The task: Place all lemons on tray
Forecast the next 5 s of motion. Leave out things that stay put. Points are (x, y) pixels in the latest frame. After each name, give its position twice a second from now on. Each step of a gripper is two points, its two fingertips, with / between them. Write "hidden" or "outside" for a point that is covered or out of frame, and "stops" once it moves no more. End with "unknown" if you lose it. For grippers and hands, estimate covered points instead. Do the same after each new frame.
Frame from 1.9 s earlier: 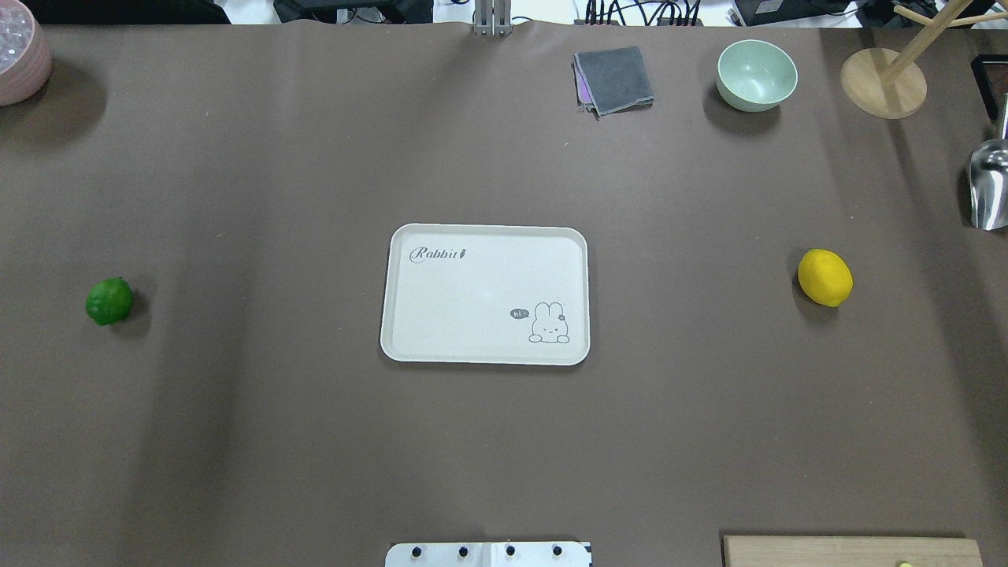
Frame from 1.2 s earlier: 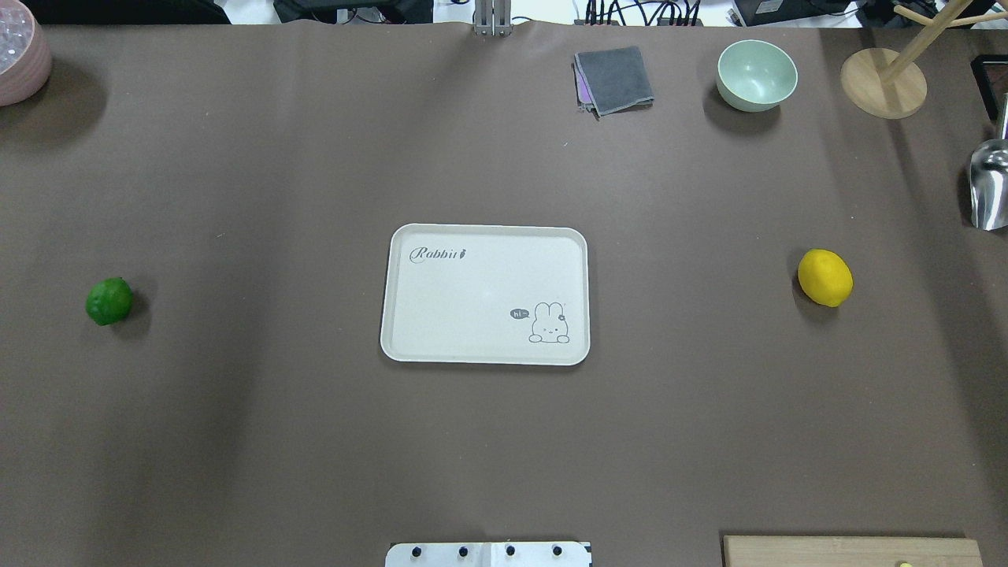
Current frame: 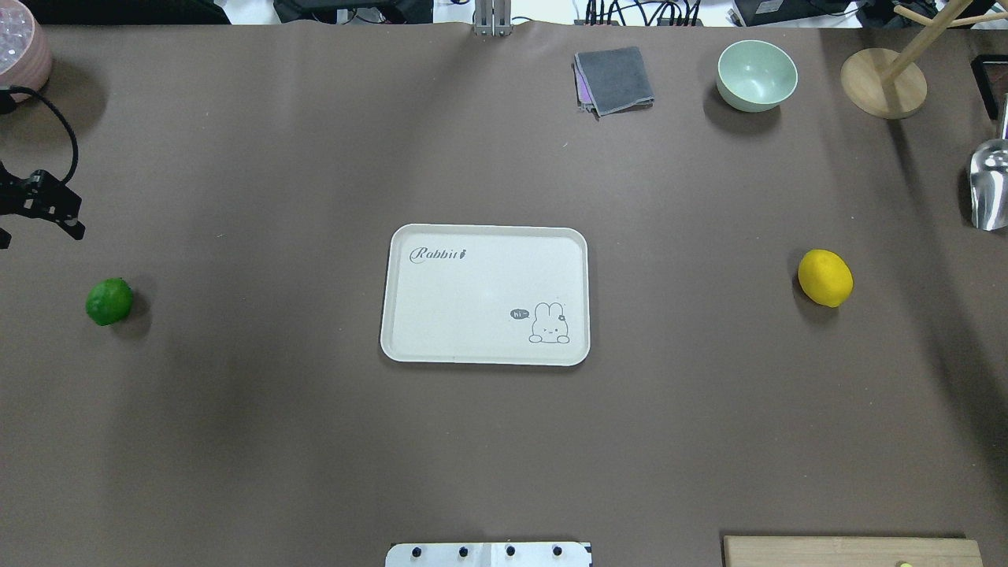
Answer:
green lime: (109, 301) (109, 301) (109, 301) (109, 301) (110, 302) (82, 272) (43, 227) (63, 176) (134, 169) (228, 208) (298, 238)
yellow lemon: (825, 277) (825, 277) (825, 277) (825, 277) (826, 278) (823, 276) (815, 270) (745, 247) (596, 257) (529, 289) (526, 296)
robot's left gripper: (15, 242)/(83, 234) (43, 269)/(108, 262) (66, 292)/(127, 285) (78, 301)/(134, 294) (99, 302)/(130, 299) (82, 288)/(114, 284) (29, 230)/(68, 226) (40, 172)/(83, 169) (115, 170)/(159, 166) (215, 213)/(255, 208) (283, 243)/(322, 236)
robot's right gripper: outside (891, 207)/(946, 210) (810, 249)/(864, 245) (800, 268)/(853, 261) (799, 279)/(852, 271) (799, 286)/(852, 278) (796, 279)/(833, 274) (730, 245)/(767, 243) (576, 261)/(615, 261) (509, 295)/(547, 294) (508, 289)/(562, 289)

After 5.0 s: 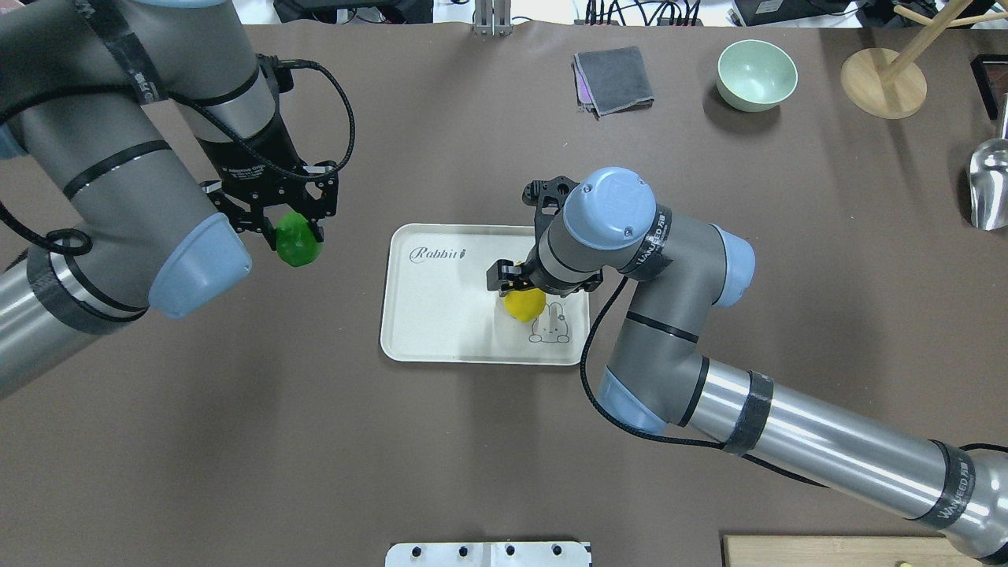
green lime: (296, 238) (358, 256) (415, 279) (431, 295) stops
yellow lemon: (526, 296) (522, 275) (519, 243) stops
robot's left gripper: (282, 242)/(320, 236) (346, 262)/(381, 254) (402, 284)/(433, 275) (416, 298)/(447, 290) (395, 295)/(453, 280) (277, 252)/(341, 242) (103, 235)/(170, 235) outside/(40, 249) outside outside outside
robot's right gripper: (507, 290)/(561, 290) (599, 239)/(655, 245) (732, 219)/(790, 221) (874, 217)/(934, 215) outside outside outside outside outside outside outside

